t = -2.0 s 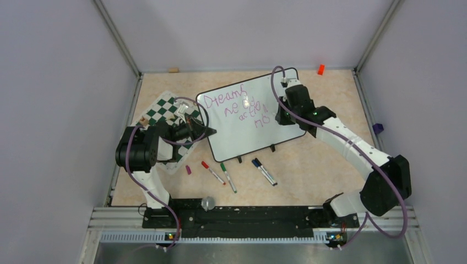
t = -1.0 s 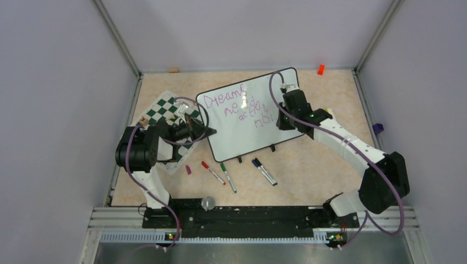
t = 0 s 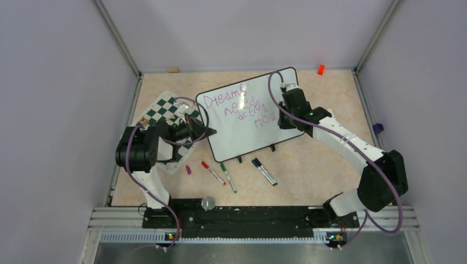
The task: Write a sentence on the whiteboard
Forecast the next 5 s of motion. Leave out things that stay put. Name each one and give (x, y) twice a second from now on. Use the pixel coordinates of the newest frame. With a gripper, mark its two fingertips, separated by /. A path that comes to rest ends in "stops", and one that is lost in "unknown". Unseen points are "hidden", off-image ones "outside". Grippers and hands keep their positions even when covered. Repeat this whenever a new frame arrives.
white marker with magenta tip: (284, 117) (285, 112) (287, 111) (290, 107) (290, 106) (290, 106) (288, 96) (286, 93) (286, 94) (287, 99) (283, 100)
robot's left gripper: (216, 130)/(216, 131) (216, 130)/(216, 131) (216, 130)/(216, 131) (217, 132)/(217, 134) (216, 133)/(218, 141) (203, 131)/(210, 139) (179, 115)/(194, 113) (158, 146)/(177, 136) (158, 156)/(175, 143) (168, 167)/(184, 154) (179, 176)/(193, 162)
robot's right gripper: (281, 122)/(282, 122) (283, 116)/(284, 116) (283, 112)/(284, 112) (285, 107)/(287, 106) (286, 106)/(287, 106) (285, 105)/(286, 105) (281, 95)/(282, 95) (280, 93)/(281, 93) (279, 95)/(281, 95) (280, 100)/(281, 100) (277, 103)/(278, 103)

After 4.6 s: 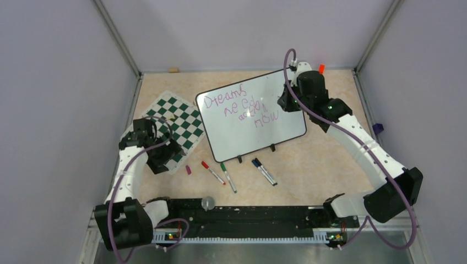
white marker with magenta tip: (287, 100) (282, 100) (282, 101) (282, 100) (283, 99) (269, 102) (250, 107) (231, 112) (227, 118) (228, 122) (228, 123)
magenta marker cap: (188, 169) (188, 169) (188, 169) (188, 170) (188, 170) (193, 157) (200, 140) (207, 135) stops
robot's left gripper: (168, 169)/(184, 155) (181, 177)/(193, 164) (184, 173)/(189, 167) (186, 174)/(192, 170) (186, 174)/(191, 171) (188, 171)/(188, 171) (200, 137)/(201, 137) (207, 137)/(208, 138) stops
robot's right gripper: (280, 101)/(281, 101) (274, 102)/(275, 102) (274, 103)/(276, 102) (276, 100)/(277, 100) (277, 100)/(278, 100) (277, 99)/(278, 99) (249, 105)/(250, 105) (227, 116)/(228, 116) (222, 128)/(223, 127) stops

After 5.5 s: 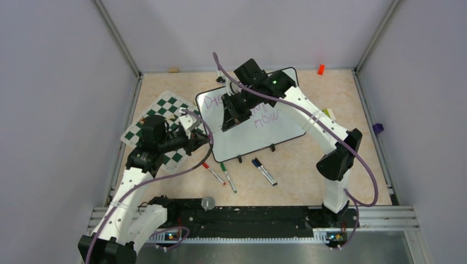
white marker with magenta tip: (228, 123) (228, 123) (229, 123) (229, 124) (229, 123) (230, 125) (230, 126) (230, 127) (231, 130) (232, 132) (233, 134)
magenta marker cap: (210, 136) (210, 137) (211, 137) (211, 137) (211, 137) (211, 137) (212, 138) (212, 139) (213, 141) (218, 143) (221, 144)
robot's left gripper: (209, 138)/(209, 139) (209, 139)/(210, 140) (209, 140)/(210, 140) (209, 140)/(210, 140) (209, 140)/(210, 141) (209, 140)/(210, 141) (210, 140)/(210, 141) (211, 141)/(211, 142) (211, 144)/(212, 145) (216, 143)/(217, 144) (222, 144)/(222, 145)
robot's right gripper: (224, 130)/(224, 130) (223, 129)/(224, 129) (223, 132)/(224, 131) (224, 131)/(225, 130) (223, 129)/(224, 129) (224, 131)/(225, 130) (225, 133)/(225, 132) (225, 133)/(226, 133) (226, 137)/(227, 136) (227, 138)/(228, 138) (230, 141)/(231, 141)

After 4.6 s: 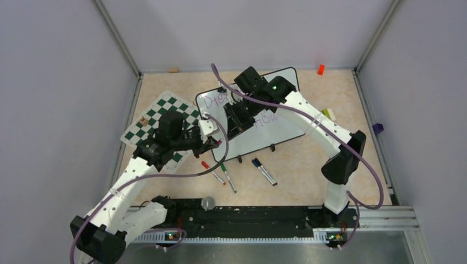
white marker with magenta tip: (232, 132) (234, 135) (234, 136) (245, 144) (263, 154) (274, 158) (277, 160) (273, 168) stops
magenta marker cap: (219, 143) (222, 144) (224, 144) (234, 151) (251, 157) (261, 157) (264, 156) (261, 159) stops
robot's left gripper: (218, 144)/(218, 145) (223, 145)/(223, 146) (222, 145)/(223, 146) (216, 137)/(227, 150) (204, 137)/(222, 147) (181, 147)/(203, 147) (172, 154)/(194, 149) (172, 152)/(193, 148) (165, 145)/(187, 142) (157, 145)/(177, 140) (154, 134)/(173, 129)
robot's right gripper: (229, 139)/(229, 139) (230, 141)/(231, 141) (229, 143)/(230, 142) (233, 148)/(234, 148) (264, 159)/(265, 159) (268, 159)/(269, 160) (266, 156)/(276, 161) (278, 152)/(294, 157) (323, 130)/(341, 139) (321, 137)/(339, 142) (317, 127)/(337, 131)

